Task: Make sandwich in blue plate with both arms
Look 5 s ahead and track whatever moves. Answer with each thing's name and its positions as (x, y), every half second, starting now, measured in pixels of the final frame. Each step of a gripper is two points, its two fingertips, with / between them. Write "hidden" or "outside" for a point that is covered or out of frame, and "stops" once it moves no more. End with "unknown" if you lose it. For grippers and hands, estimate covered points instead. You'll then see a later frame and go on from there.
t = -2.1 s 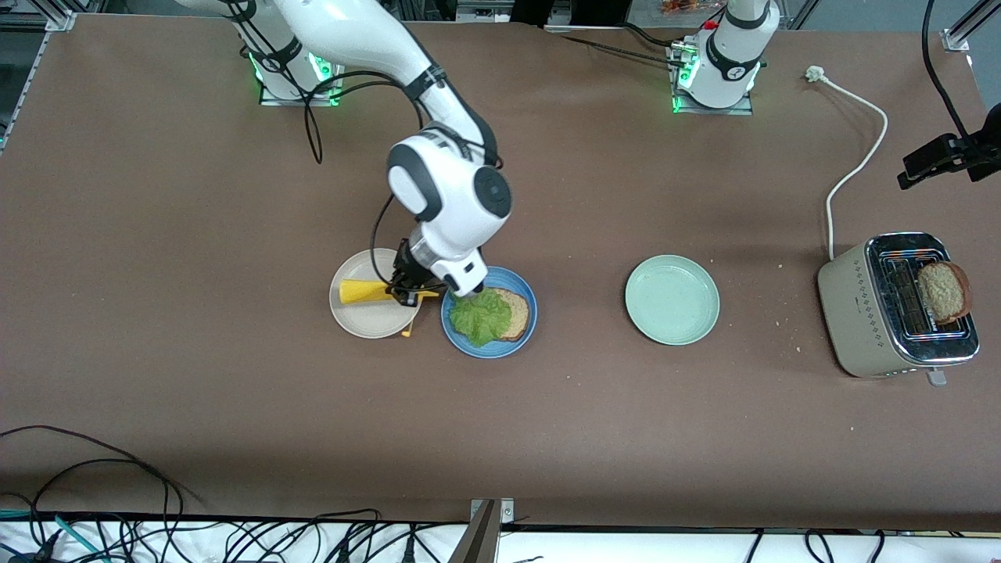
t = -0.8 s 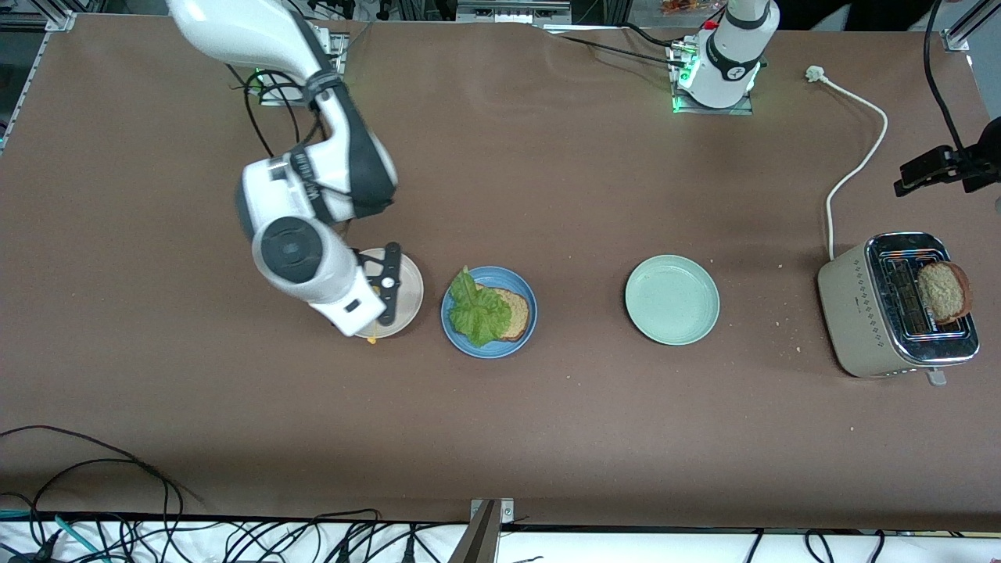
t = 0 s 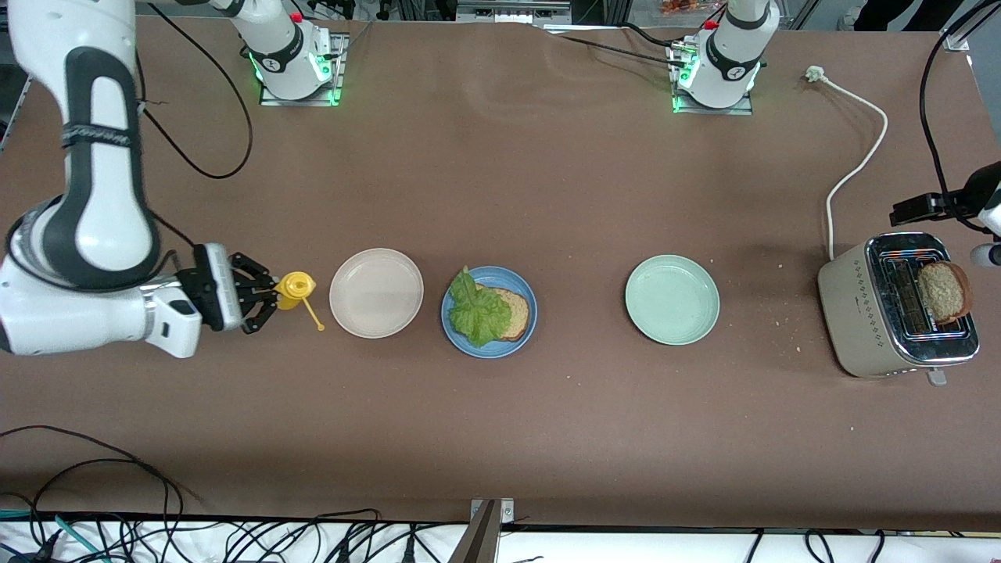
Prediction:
slice of brown bread: (943, 292) (943, 292) (943, 292) (943, 292) (943, 292) (943, 292) (943, 292) (945, 292) (948, 292) (959, 291) (971, 273)
robot's left gripper: (897, 217)/(959, 211) (922, 235)/(981, 229) (938, 258)/(995, 252) (942, 273)/(996, 267) (936, 281)/(990, 275) (937, 282)/(991, 276) (948, 278)/(991, 273) (953, 278)/(977, 275) (961, 278)/(966, 277) (988, 274)/(994, 274) outside
robot's right gripper: (296, 288)/(295, 285) (289, 292)/(288, 290) (291, 284)/(290, 282) (293, 284)/(290, 278) (290, 302)/(277, 268) (235, 315)/(227, 272) (188, 317)/(187, 271) (170, 305)/(171, 257) (150, 274)/(167, 231) (115, 204)/(157, 180) (113, 177)/(168, 187)

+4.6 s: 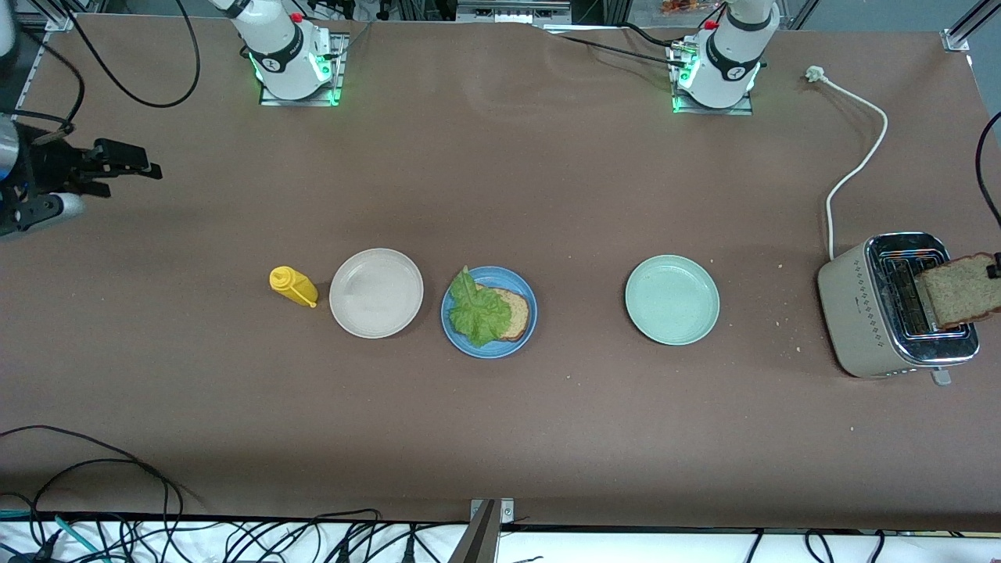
slice of brown bread: (960, 291) (972, 271) (947, 268) (886, 279) (754, 281) (655, 276) (567, 276) (496, 282) (473, 289) (476, 296) (484, 303)
robot's left gripper: (995, 270)/(999, 270) outside outside (915, 253)/(920, 254) (783, 261)/(787, 262) (686, 261)/(689, 261) (592, 261)/(595, 261) (511, 268)/(514, 269) (488, 273)/(491, 273) (495, 283)/(498, 283) (504, 297)/(520, 297)
robot's right gripper: (112, 194)/(158, 175) (109, 183)/(163, 193) (81, 180)/(136, 191) (78, 181)/(135, 190) (81, 185)/(139, 193) (77, 185)/(135, 193) (60, 184)/(120, 193) stops

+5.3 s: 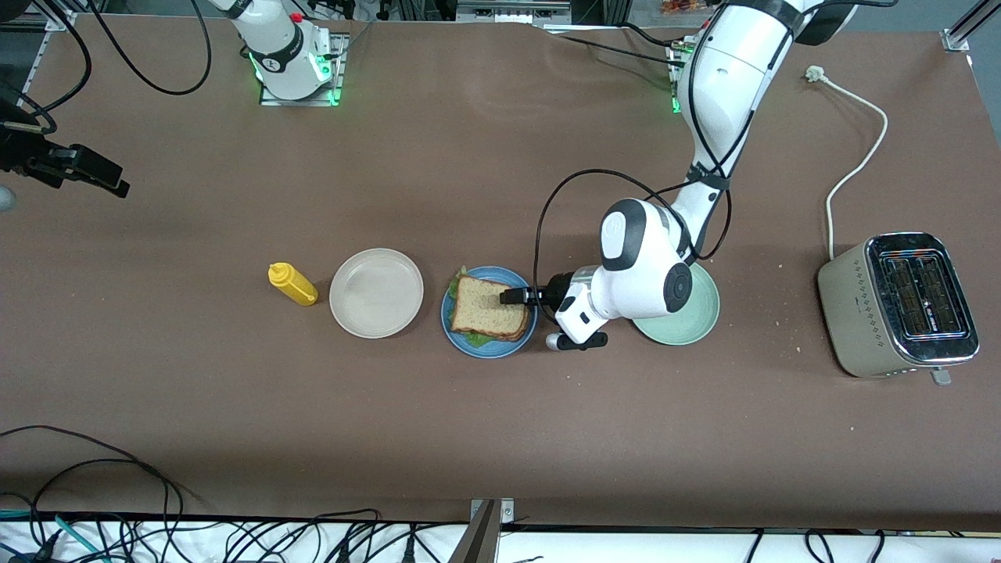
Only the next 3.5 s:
robot's left gripper: (502, 297)/(532, 297) (527, 311)/(561, 311) (633, 325)/(673, 335) (736, 268)/(783, 281) (807, 194)/(868, 207) (857, 161)/(928, 170) (884, 157)/(960, 162) (878, 158)/(949, 163)

